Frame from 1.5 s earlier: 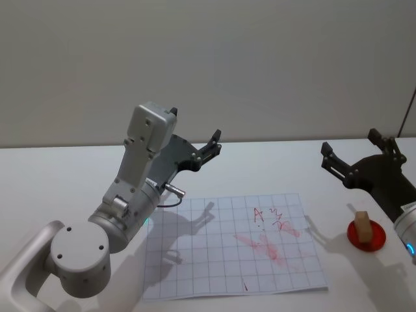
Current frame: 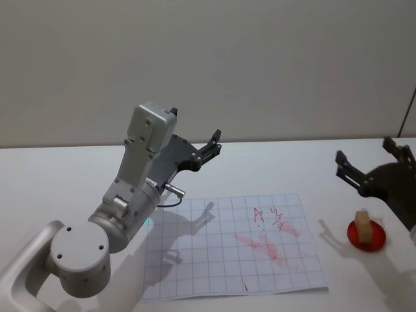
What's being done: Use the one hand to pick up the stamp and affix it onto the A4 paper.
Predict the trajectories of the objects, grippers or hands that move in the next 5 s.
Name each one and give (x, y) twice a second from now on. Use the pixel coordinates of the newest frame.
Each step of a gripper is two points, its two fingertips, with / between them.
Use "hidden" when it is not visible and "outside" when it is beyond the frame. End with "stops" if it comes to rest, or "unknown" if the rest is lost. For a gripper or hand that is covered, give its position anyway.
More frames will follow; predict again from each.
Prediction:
wooden stamp: (363, 228) (363, 228) (363, 228) (363, 227) (360, 227) (357, 227) (348, 219) (322, 206) (290, 210) (271, 220) (263, 216)
grid paper with red marks: (228, 245) (228, 245) (228, 245) (228, 245) (228, 245) (228, 245) (228, 245) (228, 245) (227, 245) (222, 243) (214, 240)
round red ink pad: (366, 235) (366, 235) (366, 235) (365, 235) (363, 235) (360, 235) (358, 235) (358, 235) (357, 234) (356, 234) hidden
robot's right gripper: (339, 158)/(384, 144) (356, 194)/(399, 181) (351, 227)/(392, 213) (344, 236)/(383, 221) (343, 234)/(369, 223) (350, 231)/(359, 227) (345, 224)/(354, 220) (318, 205)/(326, 199) (283, 216)/(289, 209) (269, 234)/(275, 228) (259, 229)/(264, 223)

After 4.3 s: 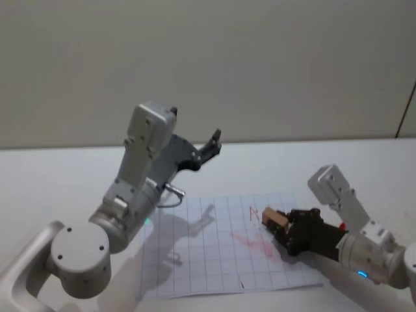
wooden stamp: (275, 221) (266, 218) (255, 211) (260, 149) (281, 133) (313, 149) (345, 164) (351, 189) (356, 203) (358, 211) (359, 218)
grid paper with red marks: (225, 244) (217, 241) (206, 237) (205, 238) stops
robot's right gripper: (271, 228)/(277, 221) (263, 235)/(269, 229) (251, 219)/(257, 213) (246, 161)/(253, 154) (273, 115)/(281, 109) (311, 133)/(320, 128) (338, 170)/(346, 166) (343, 197)/(351, 193) (350, 208)/(358, 204) (353, 220)/(361, 216) (346, 228)/(369, 217)

